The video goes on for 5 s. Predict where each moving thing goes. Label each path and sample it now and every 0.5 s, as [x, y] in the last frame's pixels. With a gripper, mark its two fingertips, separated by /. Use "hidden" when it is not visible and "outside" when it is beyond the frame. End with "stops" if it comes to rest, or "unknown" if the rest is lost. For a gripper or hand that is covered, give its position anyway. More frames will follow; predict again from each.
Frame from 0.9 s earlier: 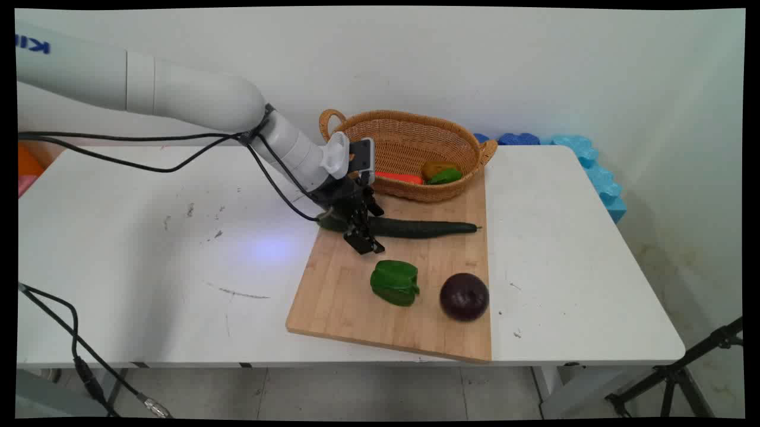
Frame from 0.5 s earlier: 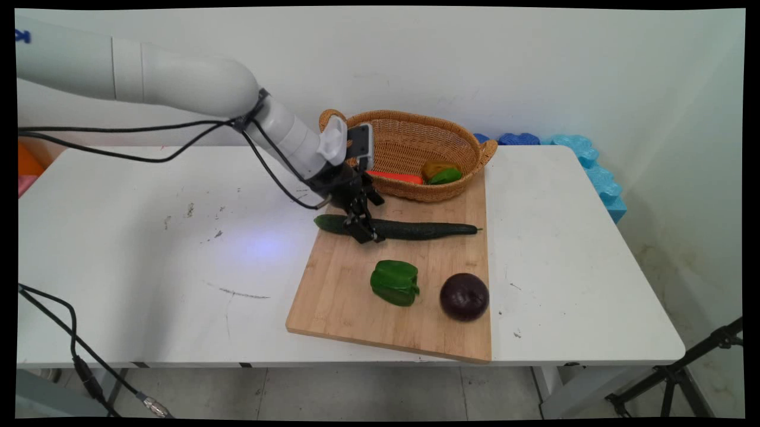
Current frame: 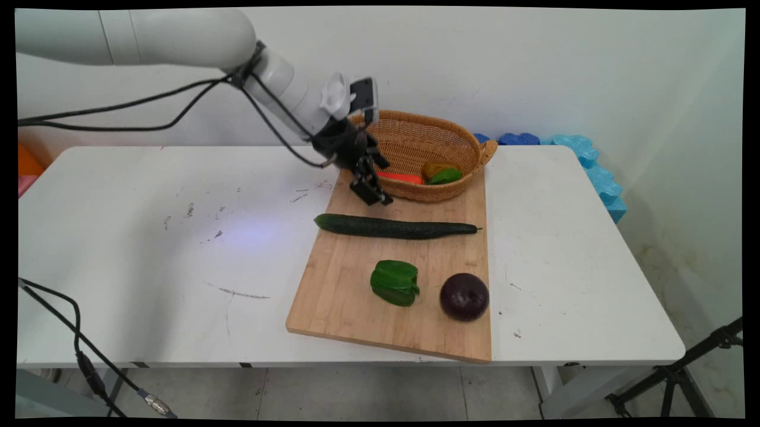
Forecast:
yellow-brown potato: [441, 173] [441, 173] [441, 173] [441, 173] [442, 171] [443, 169] [444, 167] [441, 158] [435, 147] [418, 133] [394, 137]
black two-finger gripper: [389, 202]/[387, 165] [400, 173]/[397, 137] [408, 164]/[407, 129] [417, 170]/[420, 138] [423, 173]/[426, 145] [428, 175]/[433, 151] [431, 176]/[437, 158] [427, 167]/[432, 148] [421, 155]/[423, 135] [404, 143]/[405, 123] [380, 148]/[380, 127]

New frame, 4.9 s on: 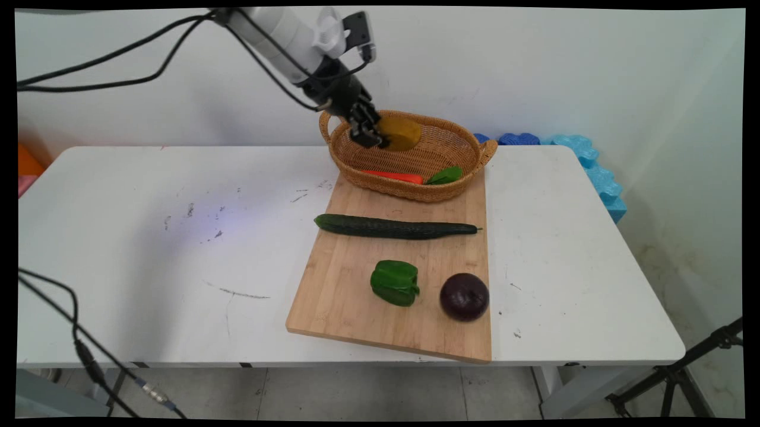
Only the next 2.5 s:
yellow-brown potato: [398, 133] [373, 166] [352, 204] [340, 239] [342, 259] [344, 270]
black two-finger gripper: [384, 144]/[384, 122] [359, 177]/[358, 156] [338, 216]/[338, 195] [327, 251]/[328, 230] [329, 272]/[330, 250] [332, 283]/[332, 262]

